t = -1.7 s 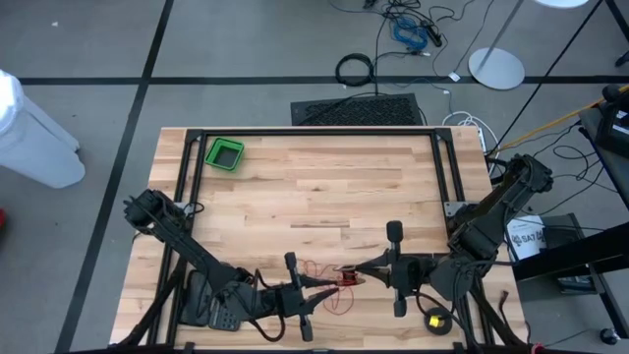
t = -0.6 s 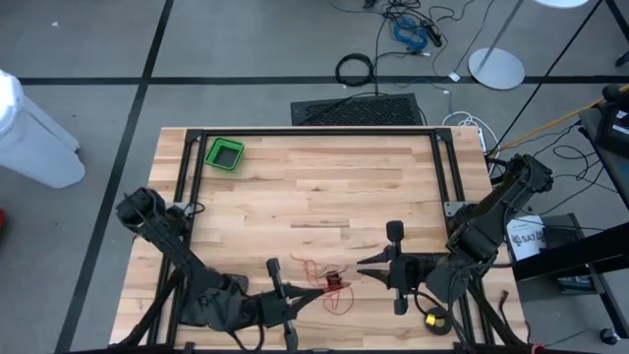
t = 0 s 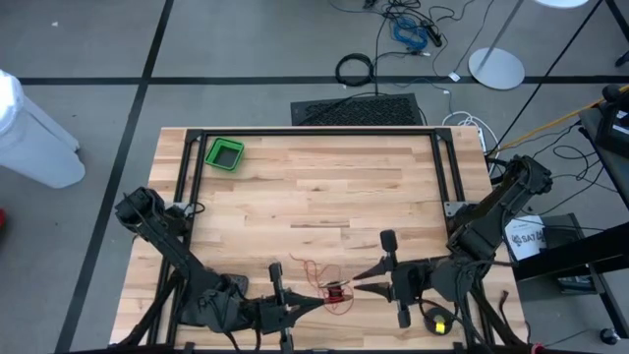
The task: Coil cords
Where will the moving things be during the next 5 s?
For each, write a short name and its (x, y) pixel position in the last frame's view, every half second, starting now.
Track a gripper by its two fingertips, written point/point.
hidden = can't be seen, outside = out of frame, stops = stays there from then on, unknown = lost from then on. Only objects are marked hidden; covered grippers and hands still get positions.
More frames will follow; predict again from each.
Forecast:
black spool of red wire: (335, 292) (336, 293) (337, 295) (337, 296) (337, 296) (338, 294) (356, 290) (374, 284) (379, 281) stops
robot's left gripper: (323, 302)/(323, 302) (323, 304)/(323, 304) (325, 302)/(325, 302) (326, 304)/(326, 304) (326, 300)/(326, 305) (321, 295)/(322, 300) (320, 293)/(321, 298) (328, 300)/(329, 305) (342, 288)/(344, 304) (342, 287)/(344, 305) (349, 289)/(350, 306)
robot's right gripper: (354, 285)/(353, 279) (351, 289)/(349, 283) (344, 290)/(343, 284) (343, 288)/(343, 288) (343, 288)/(343, 288) (345, 284)/(345, 284) (357, 279)/(357, 279) (388, 274)/(388, 274) stops

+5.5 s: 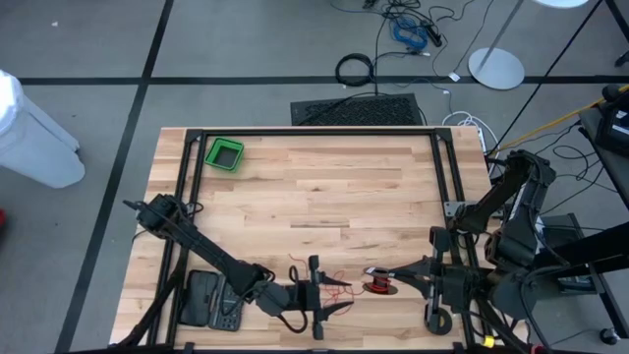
black spool of red wire: (379, 281) (379, 281) (379, 281) (379, 281) (379, 281) (379, 281) (379, 281) (379, 281) (373, 273) (358, 252) (345, 236)
robot's left gripper: (351, 285)/(352, 302) (351, 285)/(352, 302) (351, 284)/(352, 301) (351, 286)/(351, 299) (349, 286)/(350, 299) (347, 284)/(348, 297) (346, 282)/(347, 294) (346, 282)/(347, 289) (347, 271)/(347, 271) (355, 254)/(355, 254) (356, 259)/(356, 259)
robot's right gripper: (389, 273)/(389, 273) (389, 272)/(389, 272) (389, 272)/(389, 272) (389, 272)/(389, 272) (389, 272)/(389, 272) (389, 272)/(389, 272) (389, 272)/(389, 272) (389, 273)/(389, 273) (386, 269)/(386, 269) (372, 241)/(372, 241) (354, 231)/(354, 231)

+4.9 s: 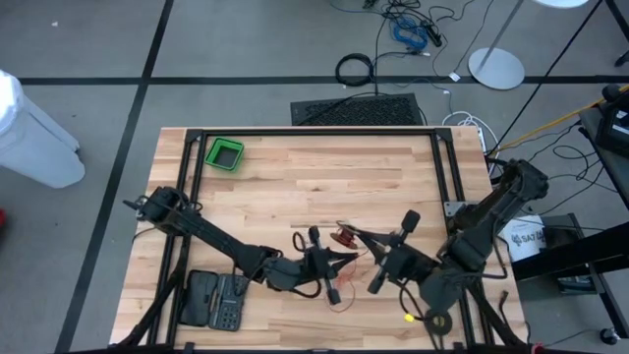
black spool of red wire: (346, 235) (341, 241) (342, 255) (349, 277) (356, 288) (360, 289) (365, 289) (367, 287) stops
robot's left gripper: (357, 256)/(357, 256) (342, 271)/(342, 271) (323, 263)/(323, 264) (320, 268)/(320, 268) (327, 279)/(327, 280) (326, 278)/(327, 284) (336, 292)/(336, 299) (342, 294)/(342, 300) (343, 291)/(343, 297) stops
robot's right gripper: (357, 231)/(357, 231) (351, 237)/(351, 237) (348, 253)/(348, 253) (359, 272)/(359, 272) (363, 281)/(363, 281) (363, 283)/(363, 283) (374, 280)/(374, 280) (381, 277)/(381, 277) stops

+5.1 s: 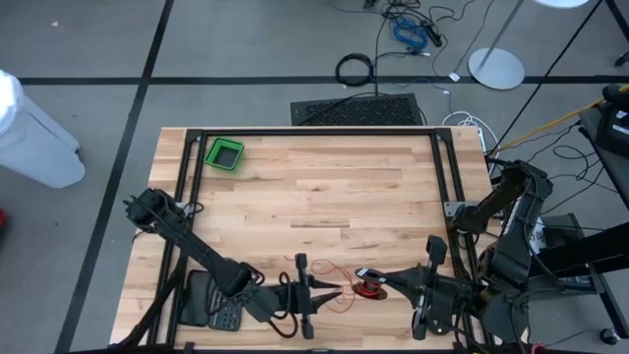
black spool of red wire: (370, 284) (370, 284) (370, 284) (370, 284) (370, 284) (370, 284) (370, 284) (366, 278) (355, 263) (346, 255) (346, 257)
robot's left gripper: (340, 287)/(341, 293) (341, 292)/(342, 298) (344, 293)/(344, 299) (347, 288)/(347, 294) (345, 286)/(345, 293) (345, 286)/(346, 292) (346, 289)/(346, 290) (351, 276)/(351, 276) (355, 269)/(355, 269) (349, 284)/(349, 284) (340, 289)/(340, 289)
robot's right gripper: (381, 277)/(381, 277) (381, 277)/(381, 277) (381, 277)/(381, 277) (381, 277)/(381, 277) (381, 277)/(381, 277) (381, 277)/(381, 277) (381, 277)/(381, 277) (380, 269)/(380, 269) (364, 253)/(364, 253) (358, 249)/(358, 249) (357, 251)/(357, 251)

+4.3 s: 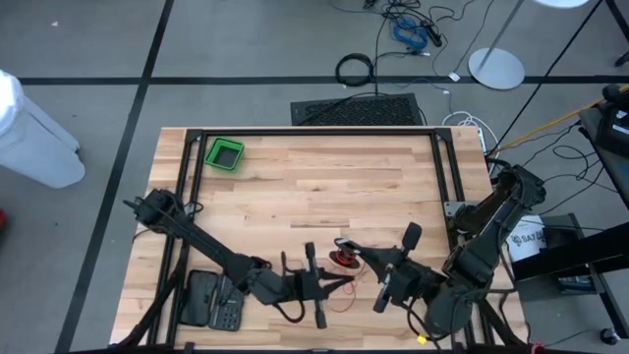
black spool of red wire: (346, 254) (346, 256) (346, 259) (345, 263) (349, 273) (360, 291) (366, 299) stops
robot's left gripper: (353, 278)/(353, 278) (343, 288)/(343, 288) (340, 288)/(340, 288) (335, 286)/(335, 286) (319, 273)/(319, 273) (318, 276)/(318, 278) (320, 287)/(320, 288) (330, 303)/(330, 310) (341, 289)/(343, 302) (345, 287)/(347, 300) (346, 287)/(348, 300)
robot's right gripper: (357, 249)/(357, 249) (358, 248)/(358, 248) (357, 253)/(357, 253) (355, 258)/(355, 258) (355, 264)/(355, 264) (370, 284)/(370, 284) (376, 292)/(376, 292) stops

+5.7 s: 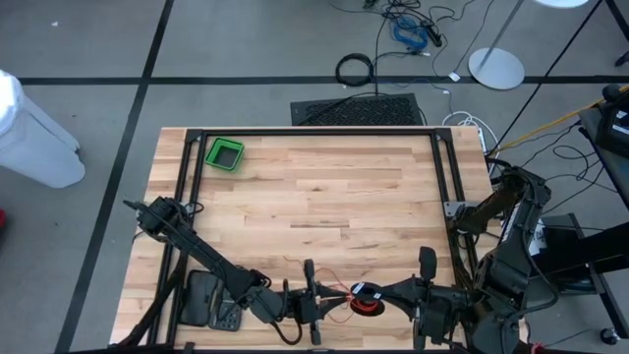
black spool of red wire: (367, 299) (367, 299) (367, 299) (361, 291) (347, 271) (331, 255) (329, 254) (335, 266) (342, 277) (346, 283) (349, 289)
loose red wire: (328, 290) (328, 290) (328, 290) (330, 290) (332, 288) (328, 283) (323, 288) (316, 289) stops
robot's left gripper: (349, 295)/(349, 299) (347, 291)/(348, 298) (347, 290)/(348, 297) (347, 285)/(347, 285) (349, 267)/(349, 267) (349, 268)/(349, 268) (337, 283)/(337, 283) (319, 283)/(319, 284) (317, 285)/(317, 285) (322, 297)/(322, 297) (322, 297)/(322, 298)
robot's right gripper: (376, 292)/(376, 292) (376, 292)/(376, 292) (376, 291)/(376, 291) (373, 278)/(373, 278) (357, 265)/(357, 265) (342, 250)/(342, 250) (340, 249)/(340, 249) (341, 258)/(341, 258) (351, 271)/(351, 271) (352, 274)/(352, 274) (354, 282)/(354, 282)

